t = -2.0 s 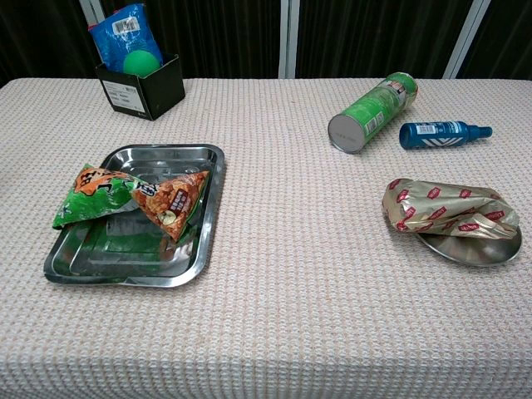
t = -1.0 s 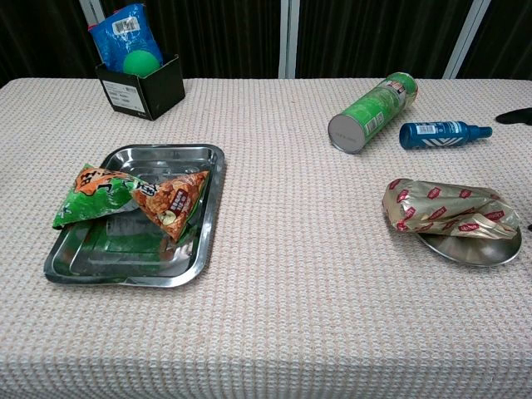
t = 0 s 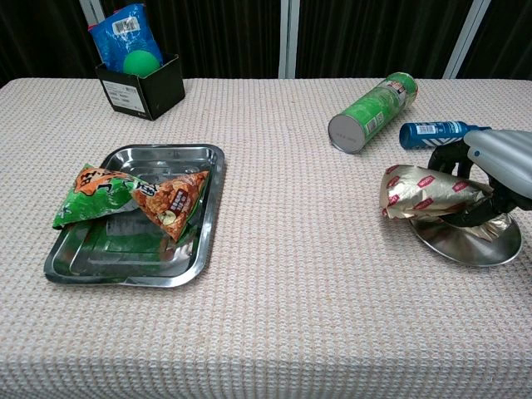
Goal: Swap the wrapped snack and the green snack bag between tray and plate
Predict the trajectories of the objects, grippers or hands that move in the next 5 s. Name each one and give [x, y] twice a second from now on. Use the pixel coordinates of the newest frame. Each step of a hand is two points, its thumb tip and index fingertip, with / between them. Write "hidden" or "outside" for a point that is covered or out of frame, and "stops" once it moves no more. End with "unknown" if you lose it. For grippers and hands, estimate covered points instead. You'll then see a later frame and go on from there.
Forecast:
gold wrapped snack: [441, 198] [340, 142] [287, 154] [276, 173] stops
green snack bag: [133, 199] [133, 199] [133, 199] [133, 199] [133, 199] [134, 200] [136, 179] [178, 165] [297, 205] [324, 241] [324, 241]
left robot hand: outside outside outside [22, 136]/[17, 35] [72, 197]/[97, 104] [114, 228]/[147, 168] [129, 199]/[142, 158] [177, 184]/[183, 138] [285, 225]/[300, 170] [287, 249]/[329, 162] [253, 182]/[285, 88]
right robot hand: [441, 217]/[431, 172] [342, 161]/[332, 116] [301, 162]/[278, 87] outside outside outside outside outside outside outside outside

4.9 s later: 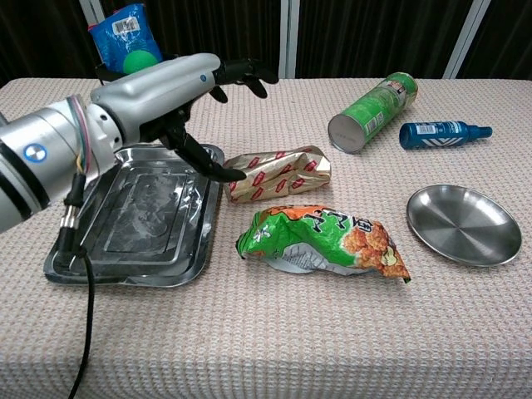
gold wrapped snack: [276, 174] [276, 174] [277, 174] [266, 154] [191, 146] [154, 168] [150, 174] stops
green snack bag: [324, 241] [324, 241] [324, 241] [324, 241] [324, 241] [324, 241] [324, 241] [324, 241] [326, 238] [347, 222] [423, 178]
left robot hand: [244, 176]/[276, 81] [293, 204]/[319, 117] [288, 193]/[303, 142] [279, 160]/[285, 124] [207, 146]/[208, 116] [119, 152]/[134, 89] outside outside outside outside outside
right robot hand: outside outside outside outside outside outside [518, 173]/[487, 37] [383, 237]/[339, 117] [309, 249]/[289, 161] [331, 218]/[329, 186] [408, 179]/[406, 145]

